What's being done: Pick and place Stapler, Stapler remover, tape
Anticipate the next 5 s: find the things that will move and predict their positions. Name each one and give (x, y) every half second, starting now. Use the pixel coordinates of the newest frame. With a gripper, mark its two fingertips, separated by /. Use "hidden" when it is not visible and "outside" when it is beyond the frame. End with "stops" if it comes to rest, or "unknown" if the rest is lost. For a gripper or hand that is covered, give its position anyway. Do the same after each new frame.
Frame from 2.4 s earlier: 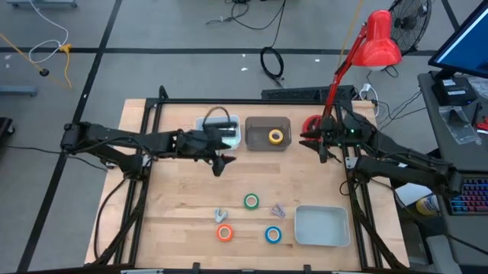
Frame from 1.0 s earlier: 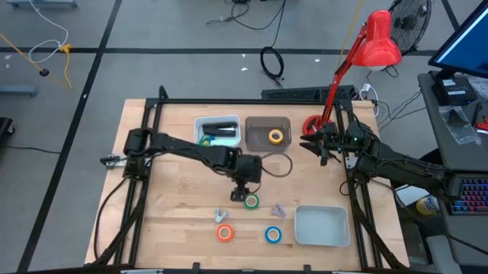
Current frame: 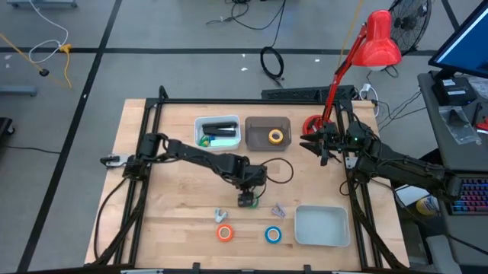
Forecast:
green tape roll: (251, 201) hidden hidden hidden (275, 151) (290, 126) (291, 125) stops
robot's left gripper: (251, 184)/(252, 197) (251, 185)/(251, 198) (249, 188)/(249, 198) (247, 182)/(248, 184) (273, 143)/(273, 145) (292, 120)/(292, 122) (292, 118)/(292, 120) (295, 116)/(295, 118) (295, 118)/(296, 120) (294, 116)/(295, 120) (267, 102)/(270, 113)
robot's right gripper: (300, 142)/(301, 137) (300, 142)/(301, 137) (300, 142)/(301, 137) (300, 142)/(301, 137) (303, 143)/(302, 138) (299, 136)/(298, 130) (293, 132)/(292, 124) (293, 129)/(291, 122) (294, 126)/(293, 124) (293, 127)/(293, 126) (290, 127)/(290, 126)

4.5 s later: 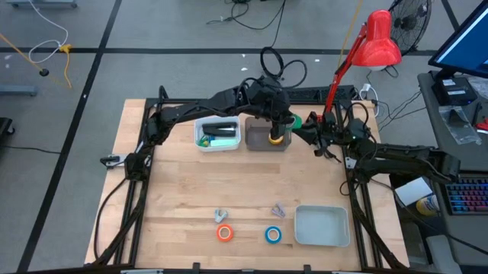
green tape roll: (294, 122) (290, 122) (286, 123) (282, 123) (271, 120) (263, 121) (261, 126) (262, 129) (262, 131) (262, 133) (261, 135)
robot's left gripper: (294, 116)/(295, 120) (267, 102)/(270, 113) (245, 103)/(248, 113) (226, 108)/(230, 119) (208, 116)/(213, 125) (196, 119)/(200, 128) (194, 123)/(197, 132) (196, 127)/(200, 137) (195, 130)/(198, 140) stops
robot's right gripper: (293, 127)/(293, 126) (290, 127)/(290, 126) (287, 129)/(287, 128) (279, 128)/(280, 127) (266, 126)/(266, 124) (259, 126)/(259, 124) (258, 135)/(259, 134) (260, 135)/(261, 134) (260, 134)/(261, 133) (258, 137)/(260, 136) (259, 139)/(261, 136)

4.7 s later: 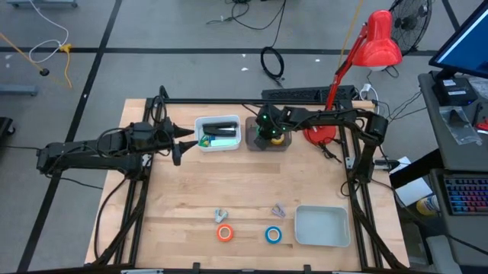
robot's right gripper: (258, 138)/(260, 136) (258, 139)/(261, 135) (257, 140)/(259, 136) (262, 150)/(263, 146) (261, 164)/(262, 159) (258, 189)/(257, 184) (265, 216)/(262, 210) (265, 224)/(261, 218) (271, 227)/(268, 221) (278, 227)/(273, 219) (273, 229)/(268, 222)

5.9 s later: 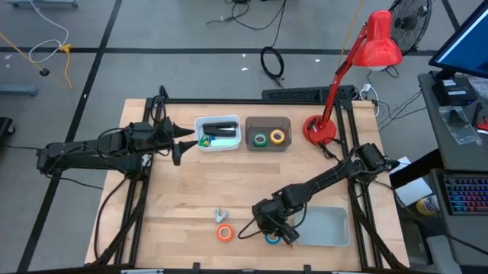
blue tape roll: (272, 235) (272, 234) (267, 227) (255, 201) (252, 149) (262, 123) (271, 123) (268, 131) (267, 134) (269, 137) (271, 141)
robot's right gripper: (274, 236)/(268, 229) (271, 234)/(267, 228) (263, 228)/(262, 227) (251, 197)/(251, 195) (250, 145)/(250, 143) (266, 117)/(267, 116) (275, 120)/(276, 119) (271, 127)/(272, 126) (272, 129)/(273, 128) (272, 134)/(273, 133) (273, 137)/(274, 135)

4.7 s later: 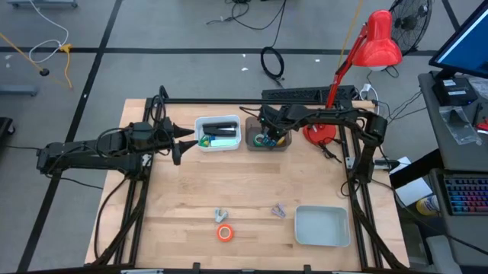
robot's left gripper: (195, 131)/(198, 141) (195, 131)/(198, 141) (195, 131)/(198, 141) (195, 131)/(198, 141) (196, 136)/(199, 144) (198, 142)/(200, 149) (207, 150)/(207, 157) (213, 180)/(214, 189) (216, 209)/(220, 219) (221, 222)/(229, 230) (213, 234)/(225, 234)
robot's right gripper: (272, 135)/(273, 133) (274, 138)/(275, 136) (272, 139)/(276, 135) (272, 134)/(278, 127) (264, 140)/(266, 134) (282, 139)/(282, 138) (298, 140)/(298, 140) (308, 139)/(308, 139) (308, 148)/(308, 148) (308, 154)/(308, 154) (310, 162)/(310, 162)

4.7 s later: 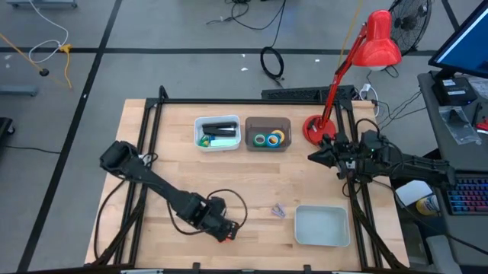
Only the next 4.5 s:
orange tape roll: (224, 233) hidden hidden hidden hidden (268, 213) (275, 162) (265, 132) (260, 125) (262, 129)
robot's left gripper: (218, 228)/(229, 232) (216, 236)/(227, 235) (215, 235)/(226, 234) (215, 239)/(227, 237) (222, 240)/(224, 240) (254, 227)/(255, 227) (270, 162)/(271, 162) (257, 123)/(259, 124) stops
robot's right gripper: (309, 157)/(309, 157) (311, 164)/(311, 164) (312, 165)/(312, 165) (312, 165)/(312, 165) (312, 165)/(312, 165) (312, 165)/(312, 165) (312, 165)/(312, 165) (311, 165)/(311, 164) (310, 162)/(310, 162) (306, 146)/(307, 146)

